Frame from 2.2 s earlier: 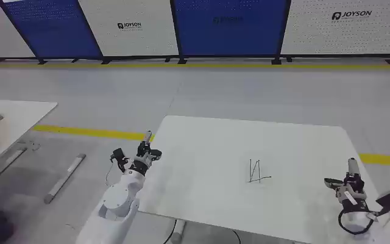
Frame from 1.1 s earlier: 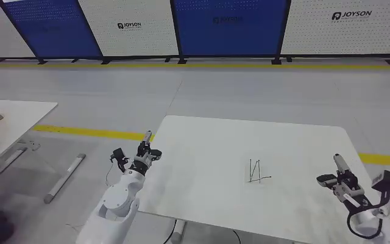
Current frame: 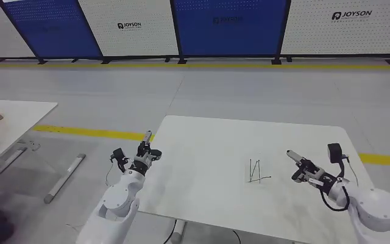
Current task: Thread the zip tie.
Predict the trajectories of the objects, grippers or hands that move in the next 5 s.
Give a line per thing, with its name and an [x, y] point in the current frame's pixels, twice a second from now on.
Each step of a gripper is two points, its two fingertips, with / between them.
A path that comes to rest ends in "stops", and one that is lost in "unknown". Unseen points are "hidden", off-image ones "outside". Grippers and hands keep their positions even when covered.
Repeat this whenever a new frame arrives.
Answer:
robot's right gripper: [288, 152]/[294, 173] [282, 158]/[291, 176] [283, 168]/[291, 182] [272, 164]/[283, 181] [268, 165]/[281, 182] [262, 163]/[275, 180] [263, 168]/[273, 181] [264, 171]/[270, 179] [267, 175]/[267, 175] [271, 175]/[271, 175] [274, 177]/[274, 177]

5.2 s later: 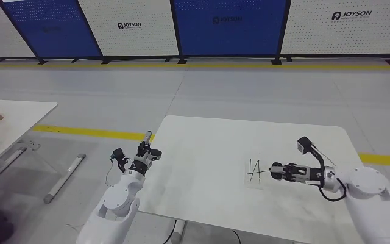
black zip tie: [260, 172] [254, 154] [254, 154] [243, 151] [232, 148] [223, 145] [214, 143] [211, 142] stops
robot's left gripper: [157, 150]/[149, 130] [158, 150]/[150, 129] [182, 142]/[178, 116] [182, 139]/[180, 114] [181, 139]/[191, 119] [181, 139]/[191, 119] [191, 149]/[198, 128] [196, 153]/[200, 132] [196, 153]/[200, 132] [205, 159]/[209, 139] [209, 151]/[209, 128]
robot's right gripper: [269, 170]/[269, 170] [264, 152]/[264, 152] [264, 152]/[264, 152] [264, 152]/[264, 152] [261, 152]/[261, 152] [231, 143]/[231, 143] [225, 140]/[225, 140] [221, 142]/[221, 142] [221, 142]/[221, 142] [220, 140]/[220, 140] [218, 143]/[218, 143]

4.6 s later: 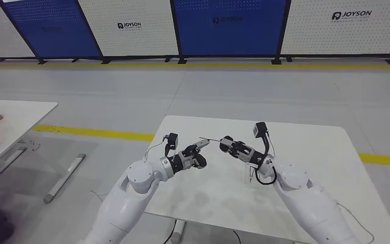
black zip tie: [211, 140] [209, 142] [209, 142] [209, 143] [209, 142] [209, 142] [209, 141] [208, 141] [207, 141] [205, 142] [202, 144]
robot's left gripper: [205, 160]/[209, 139] [209, 151]/[209, 128] [212, 149]/[212, 127] [214, 142]/[214, 139] [215, 145]/[215, 139] [214, 141]/[214, 140] [215, 143]/[215, 137] [215, 139]/[215, 139] [214, 140]/[214, 140] [211, 140]/[211, 140] [203, 141]/[203, 140]
robot's right gripper: [220, 140]/[220, 140] [218, 142]/[218, 143] [218, 142]/[218, 143] [218, 142]/[218, 143] [218, 142]/[218, 143] [218, 142]/[218, 143] [218, 142]/[218, 143] [218, 142]/[218, 143] [224, 138]/[222, 145] [233, 133]/[230, 149] [233, 133]/[230, 149]

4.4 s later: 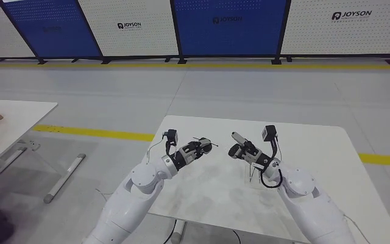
black zip tie: [205, 142] [203, 144] [200, 146] [197, 148] [197, 146] [198, 144] [201, 145] [202, 147] [204, 152] stops
robot's left gripper: [211, 140]/[211, 140] [204, 138]/[204, 138] [199, 142]/[199, 142] [203, 146]/[203, 146] [202, 146]/[202, 146] [204, 140]/[204, 140] [207, 144]/[207, 144] [207, 145]/[207, 144] [210, 151]/[210, 151] stops
robot's right gripper: [233, 134]/[230, 149] [233, 133]/[230, 149] [233, 133]/[230, 149] [233, 133]/[230, 149] [233, 133]/[230, 149] [233, 133]/[230, 149] [233, 133]/[230, 149] [233, 133]/[230, 149] [233, 133]/[230, 149] [232, 134]/[238, 150] [228, 142]/[246, 156]

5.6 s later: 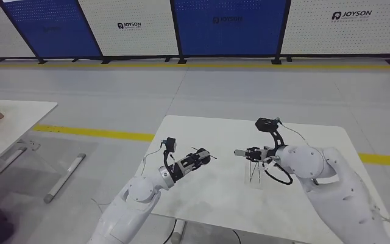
robot's right gripper: [234, 153]/[263, 155] [242, 155]/[274, 155] [238, 161]/[269, 160] [239, 161]/[264, 162] [243, 165]/[262, 168] [247, 167]/[261, 170] stops

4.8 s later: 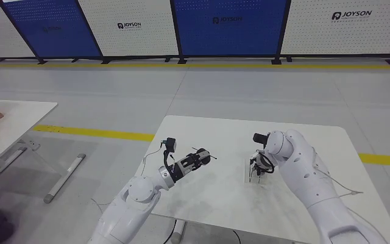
black zip tie: [204, 153] [204, 153] [204, 153] [204, 153] [204, 153] [204, 153] [204, 153] [204, 153] [204, 153] [207, 155] [211, 158]
black zip tie: [253, 171] [253, 171] [253, 171] [253, 171] [255, 171] [255, 169] [253, 169] [254, 168] [253, 168] [251, 166] [251, 160]
robot's right gripper: [251, 169]/[257, 171] [250, 169]/[258, 171] [254, 171]/[255, 171] [252, 172]/[253, 172] [255, 171]/[255, 171] [255, 168]/[255, 168] [254, 167]/[254, 167] [255, 167]/[255, 167] [254, 167]/[254, 167] [251, 165]/[251, 165] [251, 165]/[251, 165]

